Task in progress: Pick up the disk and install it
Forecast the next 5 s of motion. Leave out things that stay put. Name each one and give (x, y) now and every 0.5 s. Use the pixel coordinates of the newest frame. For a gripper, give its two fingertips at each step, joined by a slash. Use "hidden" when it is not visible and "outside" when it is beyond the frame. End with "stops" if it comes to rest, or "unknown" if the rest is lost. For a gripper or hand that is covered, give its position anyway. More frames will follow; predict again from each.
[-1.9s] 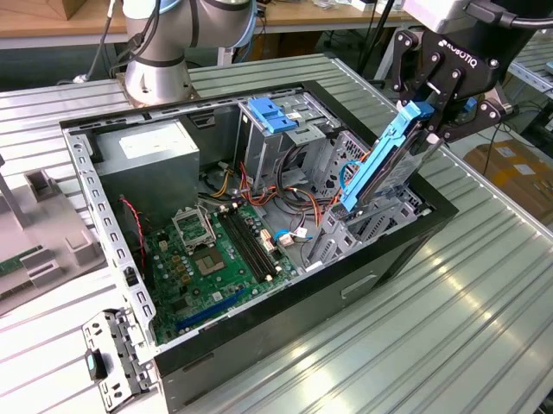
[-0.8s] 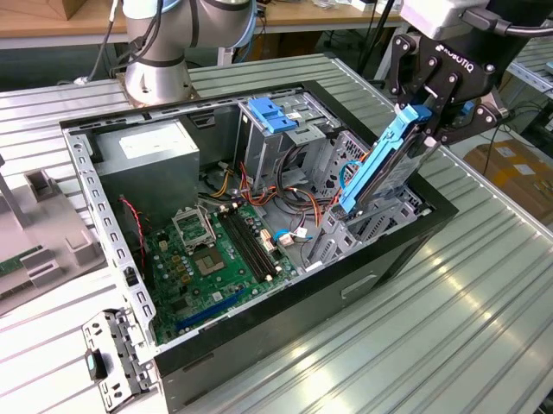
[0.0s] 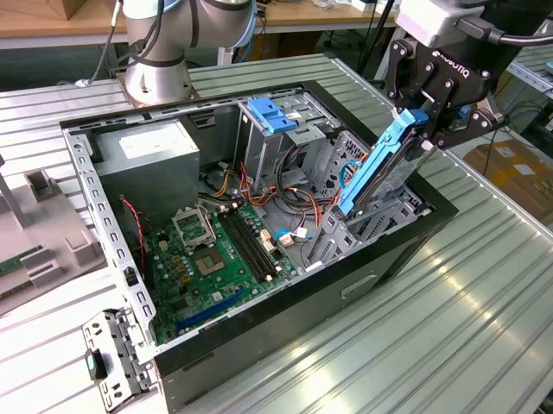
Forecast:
hard disk in blue caddy: (395, 158) (384, 174) (374, 190) (363, 206) (353, 222) stops
gripper: (398, 138)/(413, 154) (393, 146)/(408, 162) (388, 156)/(402, 172) (387, 156)/(402, 172) (387, 156)/(403, 173) (394, 164)/(395, 164) (391, 166)/(391, 167) (380, 171)/(381, 171) (375, 173)/(375, 173) (377, 176)/(378, 176) (389, 175)/(389, 175)

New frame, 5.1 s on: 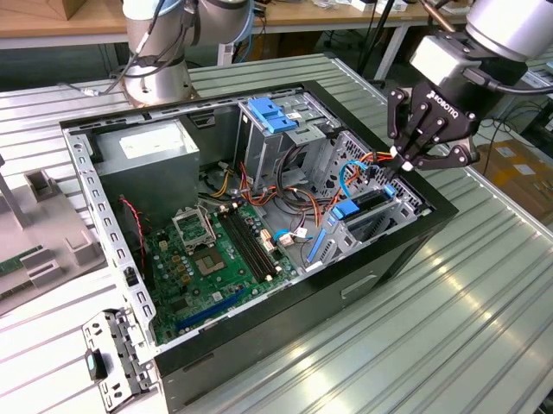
gripper: (392, 174)/(392, 174) (402, 170)/(402, 171) (408, 168)/(408, 168) (408, 168)/(408, 168) (408, 169)/(408, 169) (408, 170)/(409, 170) (409, 171)/(409, 172) (409, 173)/(410, 173) (410, 174)/(411, 174) (411, 176)/(412, 176) (413, 178)/(413, 178)

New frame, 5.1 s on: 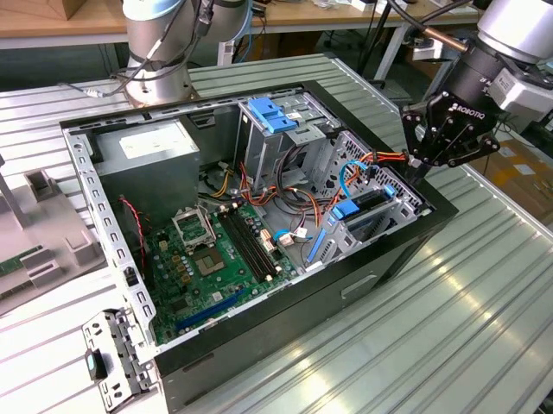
gripper: (413, 178)/(413, 178) (413, 178)/(414, 178) (406, 176)/(421, 180) (403, 174)/(425, 180) (401, 163)/(422, 169) (401, 157)/(421, 163) stops

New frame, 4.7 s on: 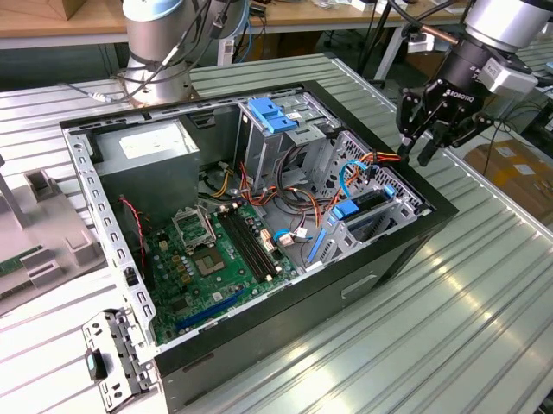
multicoloured power cable: (360, 167) (362, 168) (363, 168) (364, 168) (363, 168) (358, 170) (351, 173) (347, 176) (345, 178) (343, 180) (342, 182)
gripper: (403, 155)/(422, 160) (403, 155)/(422, 160) (408, 157)/(416, 159) (410, 158)/(414, 158) (410, 158)/(414, 159) (403, 160)/(407, 161) (395, 163)/(399, 164) (388, 166)/(393, 167) (383, 172)/(387, 173) (382, 178)/(387, 179) (382, 181)/(386, 182)

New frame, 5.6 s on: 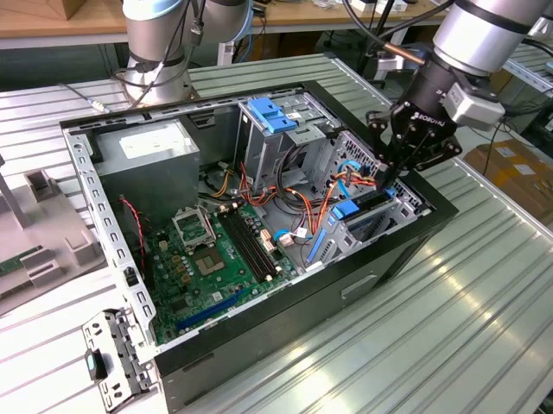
gripper: (381, 181)/(385, 182) (381, 181)/(385, 182) (381, 181)/(385, 183) (381, 181)/(385, 183) (380, 181)/(385, 183) (379, 181)/(384, 183) (379, 181)/(383, 183) (377, 181)/(381, 183) (373, 183)/(377, 185) (370, 184)/(375, 186) (368, 185)/(372, 187)

